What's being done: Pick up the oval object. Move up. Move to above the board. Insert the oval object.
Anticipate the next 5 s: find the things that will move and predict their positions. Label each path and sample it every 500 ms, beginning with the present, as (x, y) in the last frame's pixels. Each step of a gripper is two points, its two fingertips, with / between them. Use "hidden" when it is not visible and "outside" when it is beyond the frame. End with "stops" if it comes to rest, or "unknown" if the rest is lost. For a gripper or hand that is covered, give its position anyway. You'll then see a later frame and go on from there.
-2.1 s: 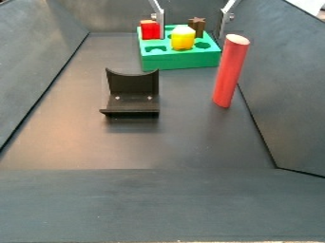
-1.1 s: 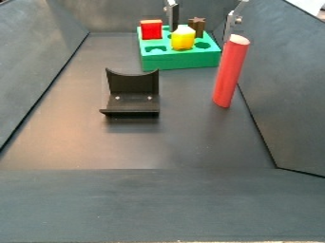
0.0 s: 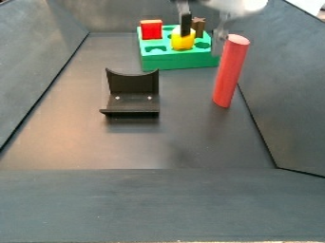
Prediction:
red oval peg: (231, 71) (231, 71) (231, 71) (231, 71) (230, 71) (230, 71) (230, 72) (227, 70) (231, 55) (238, 36) (242, 22)
gripper: (186, 38)/(214, 54) (201, 45)/(224, 61) (207, 41)/(227, 56) (217, 42)/(238, 57) (220, 46)/(242, 61) (227, 53)/(242, 63) (229, 55)/(240, 62) (227, 53)/(237, 60) (230, 37)/(241, 43) (237, 17)/(249, 22) outside

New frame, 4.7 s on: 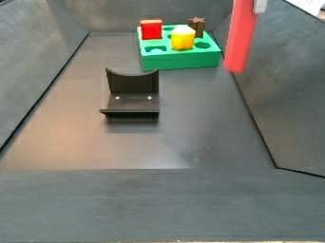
red oval peg: (242, 28) (243, 18) (220, 8) (196, 2) hidden hidden hidden (174, 6) (173, 9) stops
gripper: (241, 6)/(253, 9) outside outside outside outside outside outside outside outside outside outside

